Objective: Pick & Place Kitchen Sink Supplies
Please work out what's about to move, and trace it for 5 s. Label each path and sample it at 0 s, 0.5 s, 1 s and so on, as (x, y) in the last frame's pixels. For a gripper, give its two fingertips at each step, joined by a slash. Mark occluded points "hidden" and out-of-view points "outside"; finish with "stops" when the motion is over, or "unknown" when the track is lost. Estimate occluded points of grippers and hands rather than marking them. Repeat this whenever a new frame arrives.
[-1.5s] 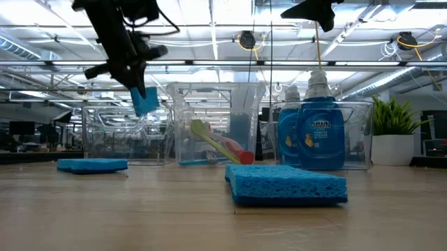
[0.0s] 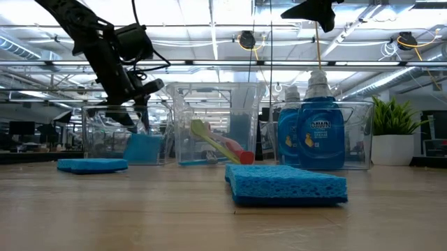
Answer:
blue sponge: (143, 149) (144, 153) (145, 156) stops
blue sponge: (92, 166) (92, 166) (92, 166) (92, 166) (92, 166) (92, 166) (85, 166) (72, 165) (49, 158) (10, 133) (27, 114)
robot's left gripper: (139, 131)/(150, 127) (149, 99)/(162, 86) (137, 41)/(143, 22) (84, 67)/(98, 55) (66, 125)/(85, 117) (54, 156)/(97, 143) (46, 186)/(88, 178) (45, 183)/(48, 183) (12, 168)/(13, 168) outside (4, 101)/(4, 101)

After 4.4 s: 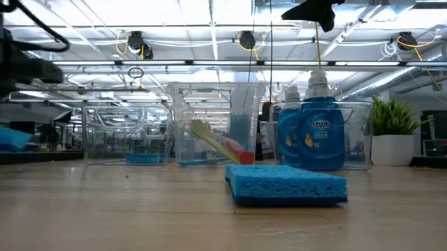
blue sponge: (6, 138) (27, 114) hidden hidden hidden hidden (161, 0) (156, 46) (142, 80) (142, 102) (142, 124)
robot's left gripper: outside outside (96, 10)/(96, 10) outside outside outside outside (154, 57)/(154, 57) (139, 85)/(139, 85) (136, 106)/(136, 106) (135, 129)/(135, 129)

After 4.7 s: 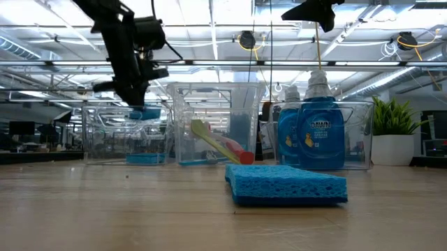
blue sponge: (145, 113) (141, 131) (144, 142) (144, 145) stops
robot's left gripper: (142, 115)/(142, 115) (138, 134)/(138, 134) (141, 144)/(141, 144) (139, 146)/(144, 145) (139, 127)/(153, 121) (133, 70)/(145, 50) (98, 41)/(117, 16) (1, 70)/(50, 52) outside outside outside

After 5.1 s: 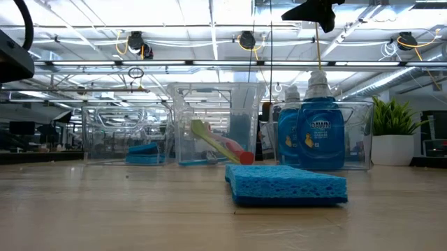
blue sponge: hidden hidden (95, 31) hidden hidden hidden hidden hidden (148, 10) (153, 58) (148, 105)
robot's left gripper: outside outside (89, 29)/(89, 29) outside outside outside outside outside outside (148, 50)/(148, 50) (139, 102)/(139, 102)

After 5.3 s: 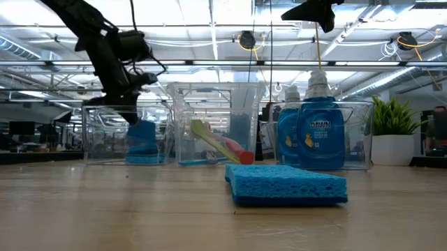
blue sponge: (141, 132) (138, 138) (135, 143) (133, 148) stops
robot's left gripper: (137, 124)/(137, 124) (140, 129)/(141, 129) (137, 117)/(149, 109) (150, 54)/(158, 36) (166, 5)/outside (182, 9)/outside (196, 2)/outside (203, 26)/outside (210, 45)/(236, 8) (230, 102)/(268, 77) (223, 176)/(267, 155)

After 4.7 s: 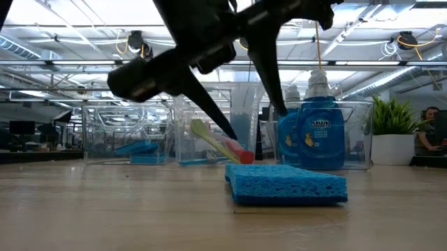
blue sponge: (286, 185) (273, 178) (202, 179) (179, 180) (178, 180) (178, 180) (178, 180) (180, 180) (175, 170) (158, 122) (136, 43)
robot's left gripper: (232, 136)/(273, 113) (217, 176)/(260, 157) (145, 179)/(189, 173) (156, 123)/(194, 113) (143, 146)/(185, 137) (134, 197)/(181, 191) (138, 198)/(184, 192) (138, 199)/(184, 192) (150, 196)/(170, 193) (145, 168)/(146, 168) (131, 48)/(131, 48)

